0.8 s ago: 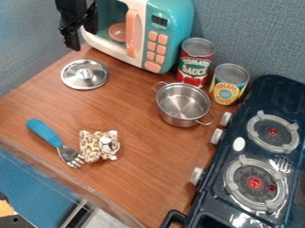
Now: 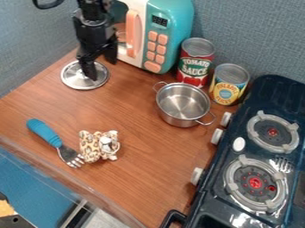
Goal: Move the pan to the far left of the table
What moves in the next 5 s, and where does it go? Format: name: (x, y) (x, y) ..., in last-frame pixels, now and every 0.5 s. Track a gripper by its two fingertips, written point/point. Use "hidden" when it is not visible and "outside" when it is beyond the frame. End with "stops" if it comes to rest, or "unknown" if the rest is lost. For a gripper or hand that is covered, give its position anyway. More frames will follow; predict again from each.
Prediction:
small silver pan: (183, 104) (183, 104) (183, 104) (183, 104) (188, 105) (171, 101) (133, 87) (84, 85) (44, 89) (40, 88) (38, 88)
black robot gripper: (93, 79)/(113, 63) (119, 96)/(140, 82) (144, 113)/(166, 101) (165, 128)/(186, 117) (164, 123)/(172, 118) (149, 119)/(156, 113) (110, 108)/(116, 102) (65, 108)/(70, 102) (27, 112)/(31, 106) (22, 114)/(29, 103) (18, 115)/(28, 101)

